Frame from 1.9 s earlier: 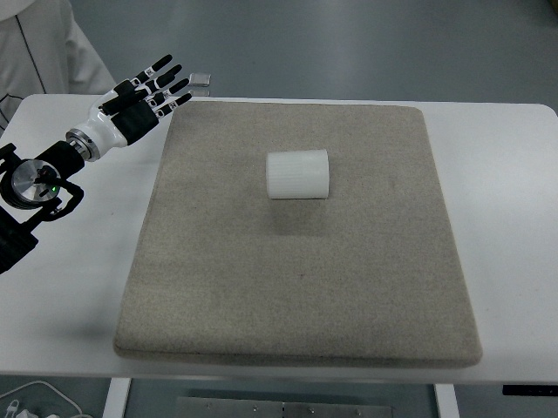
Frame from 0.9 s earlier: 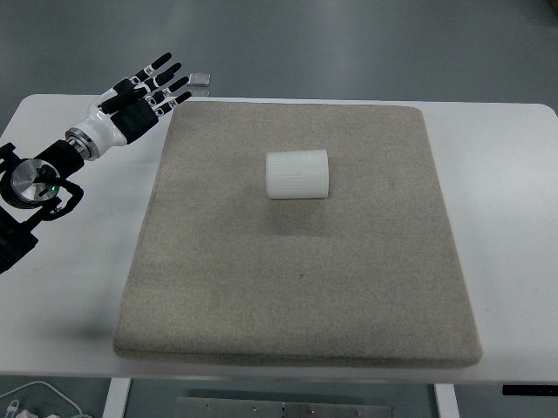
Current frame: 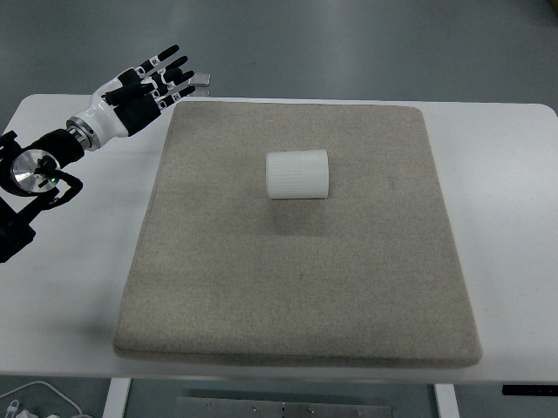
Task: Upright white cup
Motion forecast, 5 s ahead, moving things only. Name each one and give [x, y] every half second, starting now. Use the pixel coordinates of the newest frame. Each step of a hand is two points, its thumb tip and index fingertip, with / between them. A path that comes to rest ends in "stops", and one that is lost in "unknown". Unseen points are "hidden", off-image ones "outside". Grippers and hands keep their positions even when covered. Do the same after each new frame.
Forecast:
white cup: [297, 174] [297, 174] [297, 174] [297, 174] [297, 174] [297, 174] [297, 174] [297, 174] [297, 175] [298, 172] [303, 161]
black and white robot hand: [153, 86]/[178, 46] [197, 89]/[195, 48] [224, 116]/[227, 65] [249, 152]/[265, 90] [261, 174]/[283, 111] [282, 188]/[310, 128] [295, 198]/[325, 138] [298, 201]/[328, 146] [298, 196]/[324, 148] [299, 190]/[321, 147] [305, 175]/[314, 150]

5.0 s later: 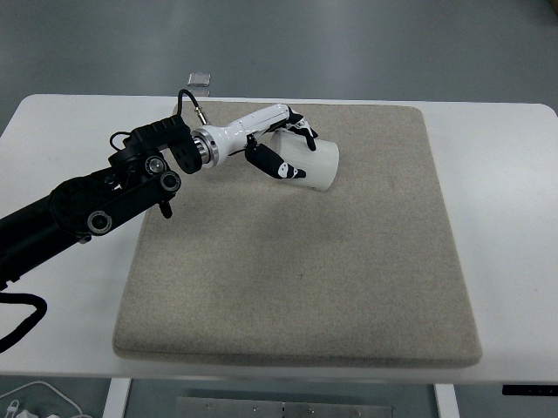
white cup: [303, 160] [296, 170] [292, 172] [287, 175] [286, 174] [285, 177] [287, 179] [289, 180] [290, 177] [307, 160] [311, 159]
black and white robot hand: [305, 175]/[315, 150] [297, 184]/[307, 161] [291, 188]/[302, 166] [283, 187]/[311, 131] [277, 187]/[314, 128] [279, 197]/[317, 145] [284, 202]/[321, 155] [287, 203]/[323, 156] [289, 200]/[325, 152] [306, 183]/[336, 129] [311, 179]/[332, 127]

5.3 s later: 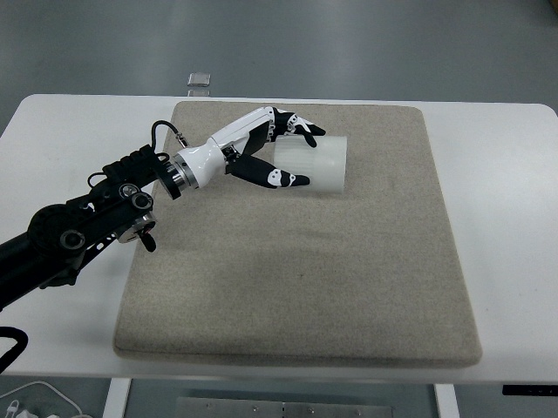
white cup: [310, 164] [301, 164] [284, 179] [273, 180] [269, 181] [262, 179] [252, 182] stops
black and white robot hand: [310, 181]/[325, 133] [301, 181]/[316, 134] [284, 193]/[298, 150] [273, 195]/[288, 153] [268, 196]/[285, 153] [259, 191]/[282, 134] [249, 182]/[278, 120] [243, 174]/[280, 118] [223, 181]/[270, 133] [242, 200]/[286, 155] [250, 207]/[291, 164]

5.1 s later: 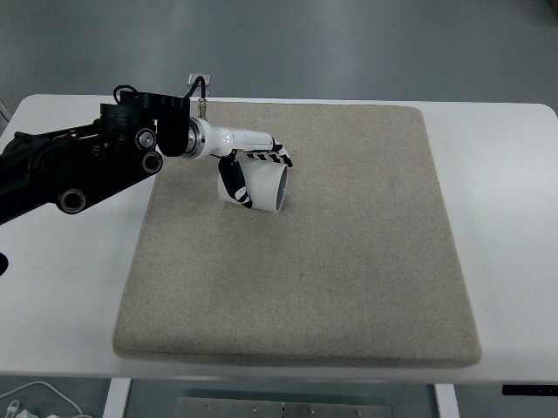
white cup: [253, 185] [279, 164] [304, 158] [287, 160] [267, 176] [256, 177] [259, 175] [255, 176] [247, 183] [244, 185] [242, 185]
black and white robot hand: [251, 207]/[291, 165] [278, 189]/[314, 139] [301, 184]/[327, 121] [285, 183]/[297, 115] [266, 196]/[274, 132] [256, 194]/[262, 134] [258, 192]/[263, 133] [257, 189]/[261, 128] [258, 190]/[261, 126] [240, 171]/[244, 106] [213, 142]/[212, 81]

